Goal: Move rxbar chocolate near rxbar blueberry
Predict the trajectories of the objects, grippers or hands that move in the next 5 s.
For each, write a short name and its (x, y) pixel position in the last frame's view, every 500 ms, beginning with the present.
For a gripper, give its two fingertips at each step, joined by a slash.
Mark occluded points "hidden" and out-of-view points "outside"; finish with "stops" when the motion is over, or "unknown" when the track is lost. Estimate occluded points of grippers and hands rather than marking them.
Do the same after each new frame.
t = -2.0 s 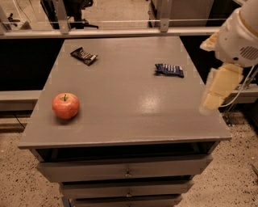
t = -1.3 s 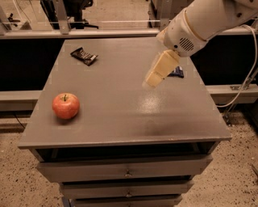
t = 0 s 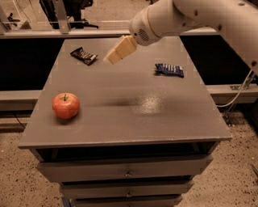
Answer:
dark brown chocolate rxbar: (84, 57) (84, 57) (84, 57) (84, 57) (84, 57) (84, 57) (84, 57) (82, 58) (86, 56) (96, 55) (113, 57)
robot gripper: (106, 61)/(131, 28) (93, 59)/(117, 31) (79, 56)/(102, 34) (75, 59)/(96, 37) (70, 61)/(90, 41) (69, 64)/(89, 45) (69, 65)/(87, 48) (75, 62)/(83, 53) (82, 58)/(87, 53) (93, 55)/(96, 51) (110, 57)/(114, 53)

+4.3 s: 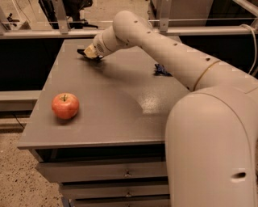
dark brown chocolate rxbar: (90, 55) (108, 56) (124, 59) (134, 63) (139, 63) (140, 63) (141, 63) (148, 59) stops
robot gripper: (87, 56)/(91, 51) (104, 56)/(108, 52) (123, 60)/(126, 55) (133, 65)/(137, 59) (137, 65)/(142, 59) (139, 65)/(143, 59) (139, 65)/(144, 59) (134, 69)/(151, 53) (131, 73)/(153, 51) (138, 69)/(164, 45) (164, 52)/(196, 31)

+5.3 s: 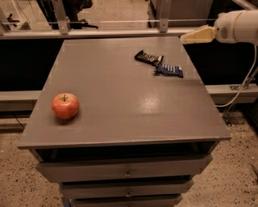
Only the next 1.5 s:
robot gripper: (182, 40)/(218, 22) (181, 39)/(217, 19) (183, 37)/(216, 14) (195, 35)/(227, 7)

